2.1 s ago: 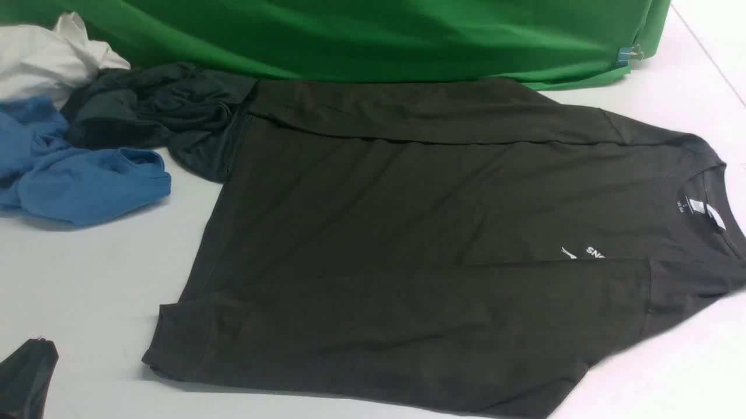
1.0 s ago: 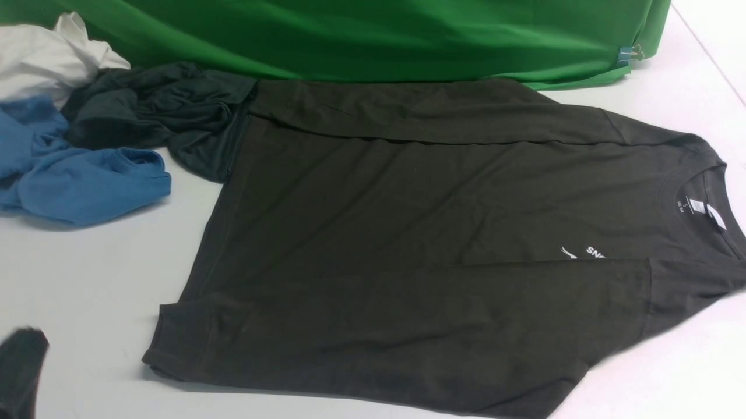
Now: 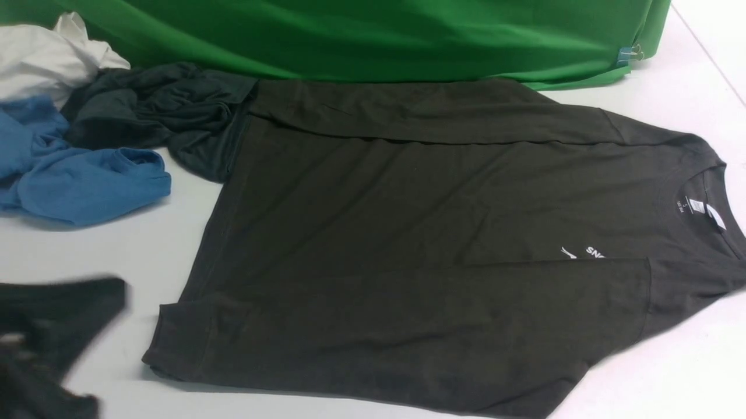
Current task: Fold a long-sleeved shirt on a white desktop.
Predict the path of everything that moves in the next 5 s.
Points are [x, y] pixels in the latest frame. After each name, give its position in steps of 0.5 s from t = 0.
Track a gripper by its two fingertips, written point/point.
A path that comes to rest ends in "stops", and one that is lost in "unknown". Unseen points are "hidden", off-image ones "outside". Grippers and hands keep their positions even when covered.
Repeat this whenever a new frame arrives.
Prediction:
robot's left gripper: [108, 287]/[110, 289] [208, 348]/[209, 350] [227, 345]/[228, 346] [220, 297]/[229, 307] [209, 281]/[223, 309] [221, 307]/[224, 314] [214, 282]/[216, 285] [228, 234]/[230, 237] [246, 154]/[248, 157] [258, 160]/[260, 162] [246, 167]/[264, 189]
robot's right gripper: outside outside outside [701, 403]/[707, 371] [734, 360]/outside [730, 356]/outside [729, 341]/outside [730, 268]/outside [732, 248]/outside [741, 255]/outside [739, 282]/outside

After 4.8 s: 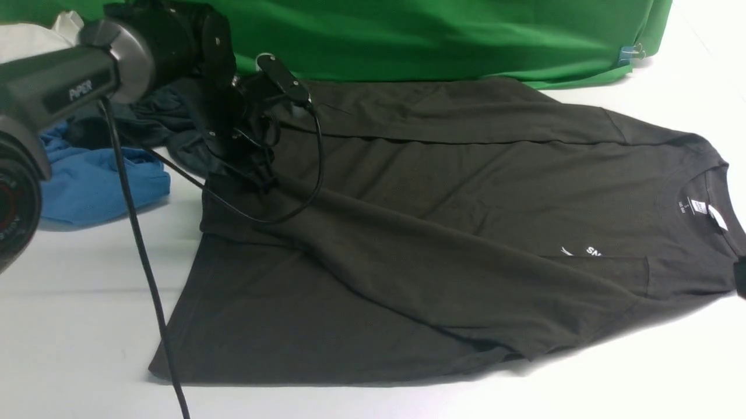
robot's left gripper: [254, 178]/[259, 185] [227, 119]/[267, 151] [296, 99]/[298, 100] [269, 325]/[270, 327] [269, 307]/[270, 309] [269, 310]/[270, 312] [270, 306]/[272, 308] [271, 306]/[272, 308] [270, 309]/[272, 311] [269, 311]/[271, 313] [233, 296]/[235, 298]
robot's right gripper: outside [718, 289]/outside [578, 205]/[601, 190] [571, 243]/[589, 221] [557, 273]/[571, 253] [553, 250]/[566, 230] [554, 271]/[562, 260] [560, 269]/[561, 267] [571, 241]/[573, 240] [587, 221]/[589, 220] [584, 228]/[625, 214]

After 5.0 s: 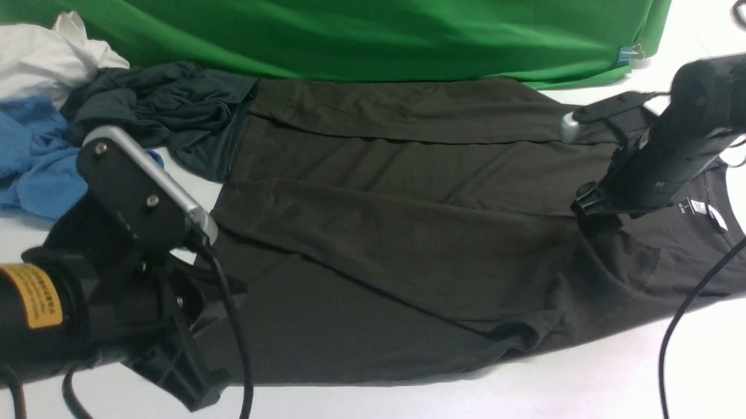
robot's left gripper: [233, 296]/[235, 298] [248, 272]/[250, 274] [233, 128]/[234, 129] [262, 105]/[276, 113] [261, 95]/[267, 118] [269, 109]/[272, 128] [275, 113]/[275, 115] [265, 106]/[266, 108] [253, 154]/[253, 156] [234, 252]/[234, 256] [226, 181]/[245, 230]
robot's right gripper: [584, 228]/[625, 214] [563, 304]/[577, 297] [581, 318]/[597, 312] [584, 252]/[624, 238] [589, 253]/[626, 236] [589, 253]/[626, 236] [589, 253]/[625, 237] [595, 251]/[619, 240] [595, 252]/[619, 240] [596, 253]/[620, 241] [605, 267]/[637, 251]

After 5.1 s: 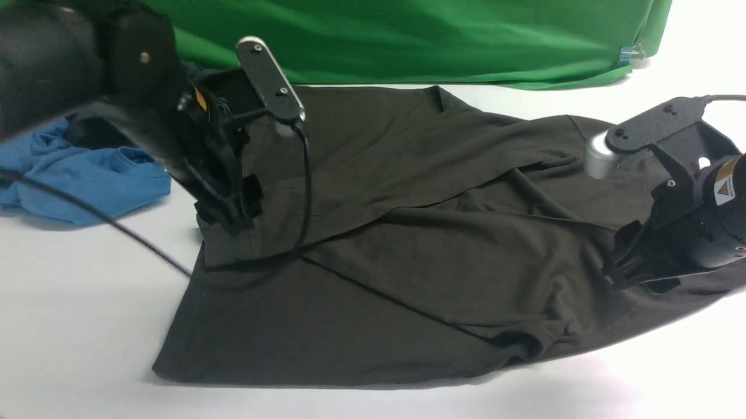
black long-sleeved shirt: [438, 237] [438, 237] [438, 237] [435, 258] [434, 264] [434, 264] [462, 282] [454, 243] [450, 218] [452, 203] [452, 195]
robot's left gripper: [232, 173]/[250, 212] [203, 371]/[201, 404] [205, 345]/[200, 375] [211, 404]/[212, 407] [217, 402]/[217, 405] [216, 402]/[217, 405] [202, 379]/[203, 383] [209, 257]/[210, 259] [210, 174]/[212, 176] [228, 162]/[229, 164] [225, 127]/[227, 129]
robot's right gripper: [612, 269]/[646, 252] [624, 263]/[660, 246] [615, 262]/[651, 245] [702, 296]/outside [678, 305]/[735, 328] [657, 301]/[678, 307] outside [723, 254]/[728, 255] [668, 184]/[673, 185] [648, 173]/[653, 174] [652, 152]/[657, 153]

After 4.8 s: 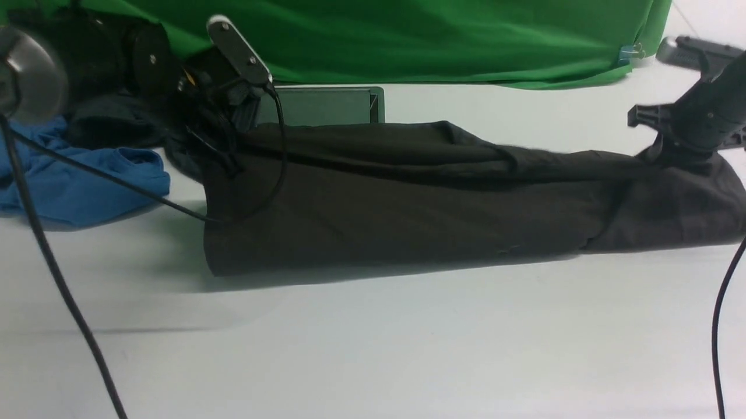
robot's left gripper: [222, 143]/[223, 145] [234, 130]/[236, 132] [211, 103]/[231, 121] [270, 117]/[272, 117] [286, 162]/[288, 163] [309, 179]/[310, 180] [291, 148]/[292, 149] [258, 121]/[265, 129] [254, 151]/[265, 164] [256, 141]/[257, 142] [258, 136]/[264, 144]
robot's right gripper: [652, 164]/[657, 165] [638, 155]/[667, 162] [562, 147]/[566, 146] [492, 153]/[493, 152] [521, 85]/[526, 84] [477, 147]/[481, 145] [525, 85]/[530, 83] [535, 149]/[542, 147] [521, 164]/[528, 161] stops

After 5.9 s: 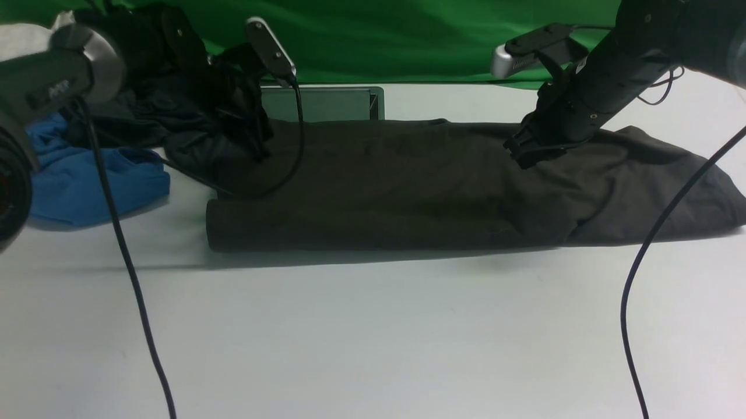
robot's left gripper: [265, 136]/[266, 137] [233, 144]/[244, 162] [233, 170]/[236, 175] [235, 133]/[235, 134] [234, 144]/[250, 165] [241, 165]/[243, 167] [241, 114]/[242, 115] [239, 86]/[240, 88] [243, 132]/[256, 149] [251, 164]/[255, 169] [246, 133]/[247, 134]
robot's right gripper: [519, 161]/[527, 157] [519, 162]/[527, 158] [519, 161]/[527, 158] [519, 162]/[528, 158] [519, 161]/[527, 157] [519, 163]/[528, 159] [519, 162]/[527, 158] [521, 154]/[531, 150] [567, 158]/[580, 154] stops

